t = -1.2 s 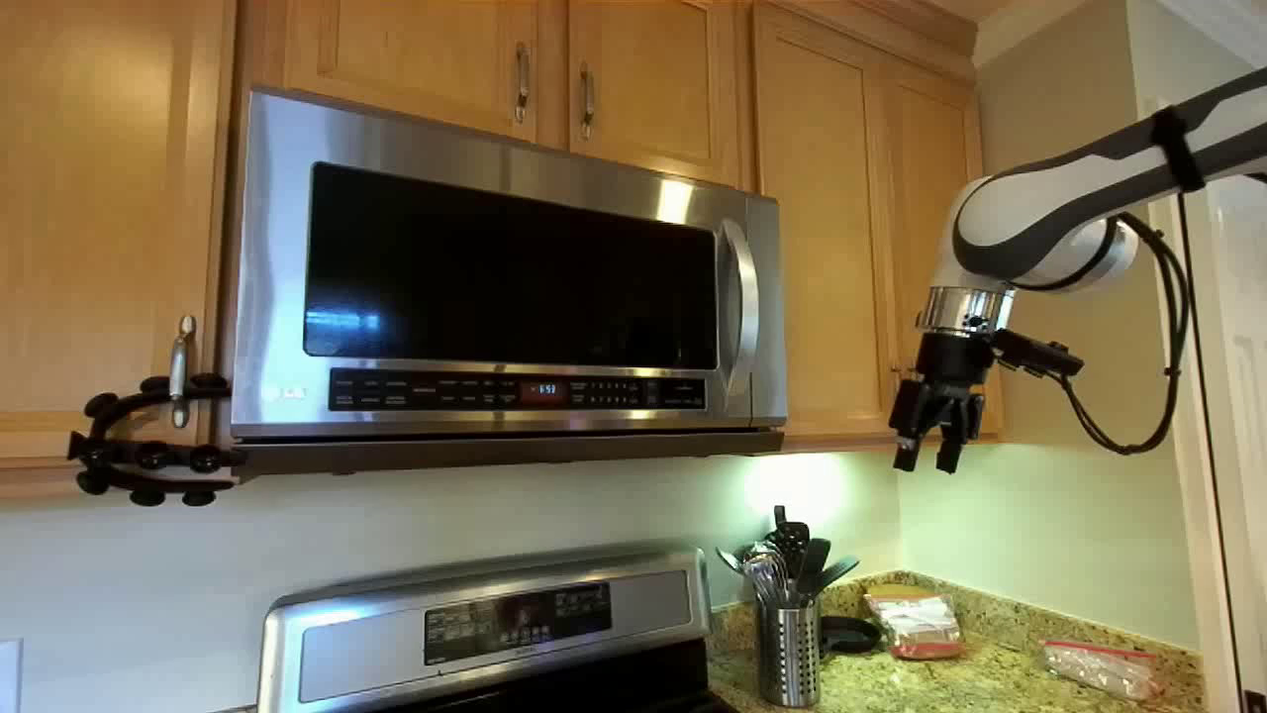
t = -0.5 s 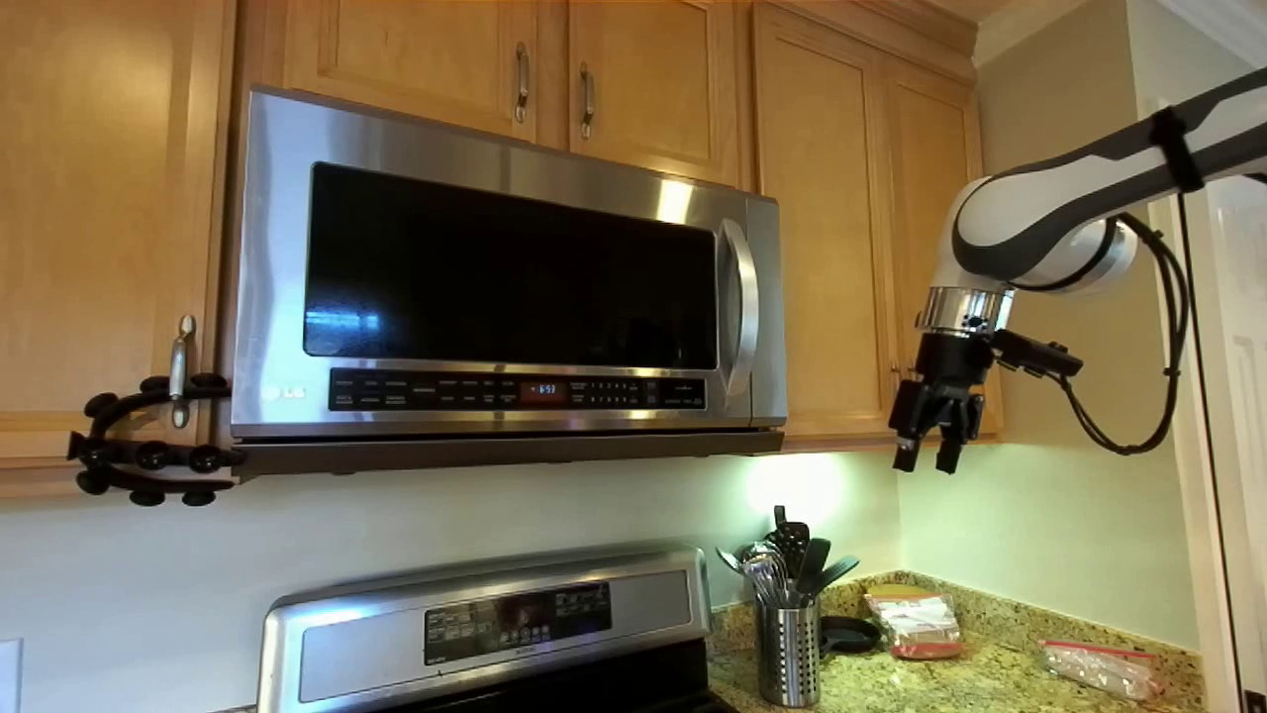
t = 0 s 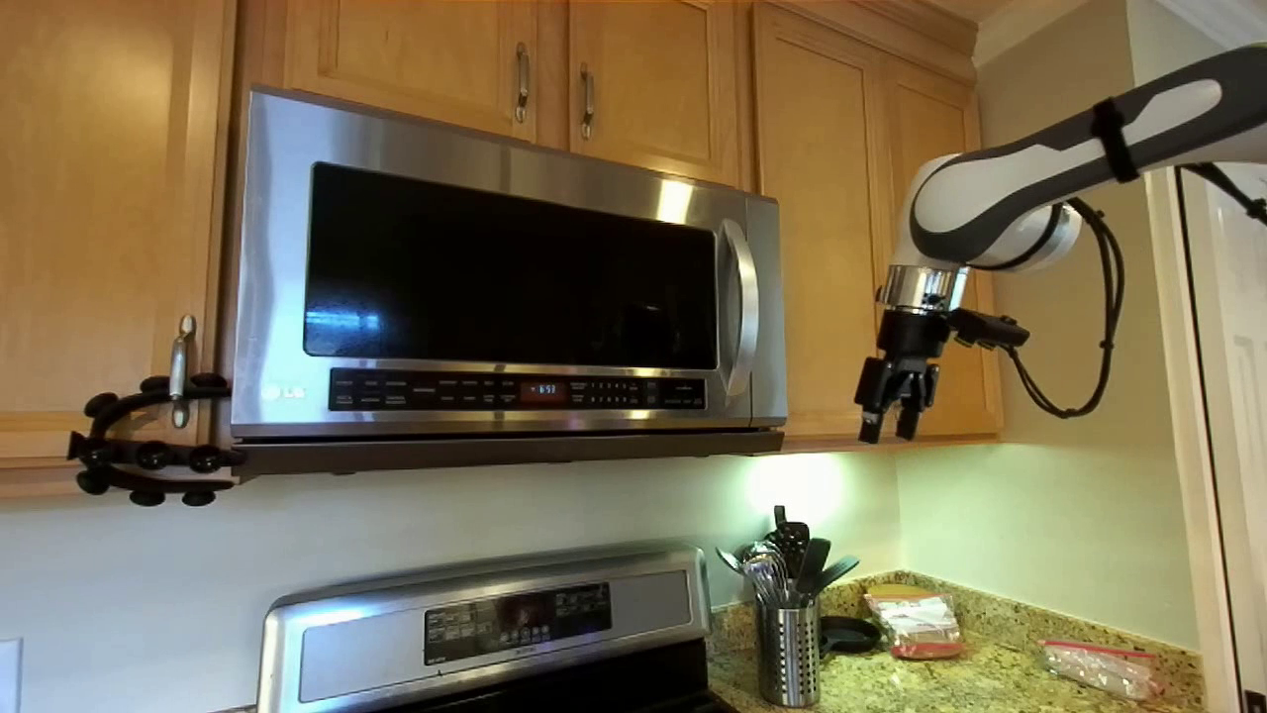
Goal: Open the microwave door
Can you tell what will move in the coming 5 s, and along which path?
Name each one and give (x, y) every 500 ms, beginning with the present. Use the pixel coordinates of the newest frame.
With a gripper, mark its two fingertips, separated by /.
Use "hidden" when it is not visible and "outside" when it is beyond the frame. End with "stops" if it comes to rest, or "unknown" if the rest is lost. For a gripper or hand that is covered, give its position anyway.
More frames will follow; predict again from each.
stainless steel microwave door: (503, 283) (503, 283) (503, 283) (503, 283) (503, 283) (503, 283) (503, 282) (507, 279) (513, 275) (520, 272) (526, 268)
gripper: (904, 439)/(871, 443) (830, 393)/(801, 403) (788, 360)/(754, 375) (774, 338)/(734, 350) (769, 338)/(737, 343) (749, 344)/(732, 346) (748, 346)/(732, 347) (759, 347)/(743, 349) (788, 339)/(772, 340) (801, 337)/(785, 336) (853, 374)/(826, 374)

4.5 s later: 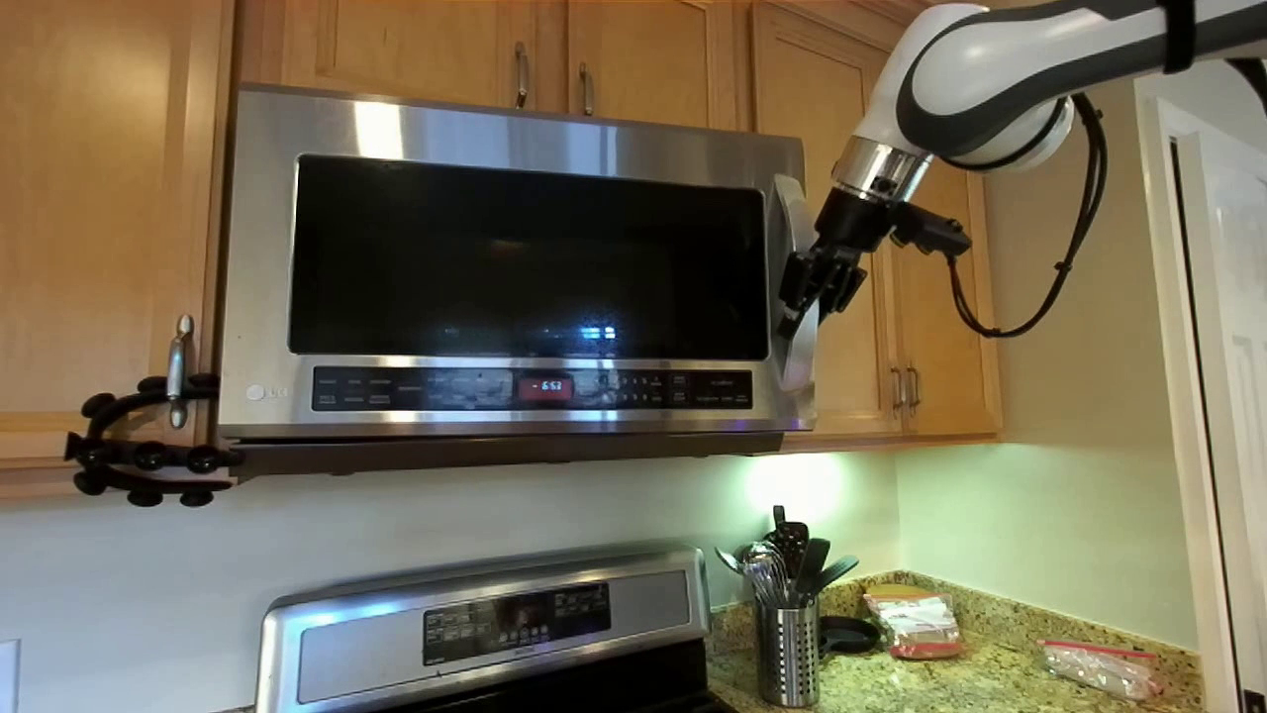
stainless steel microwave door: (521, 271) (526, 268) (527, 267) (528, 266) (529, 265) (531, 263) (533, 261) (538, 257) (544, 253) stops
gripper: (802, 336)/(786, 336) (858, 377)/(830, 377) (960, 385)/(934, 385) (982, 368)/(953, 376) (910, 371)/(881, 380) (857, 362)/(831, 370) (816, 364)/(795, 364) (801, 363)/(796, 354) (800, 360)/(804, 345) (846, 371)/(846, 357) (895, 398)/(882, 391)

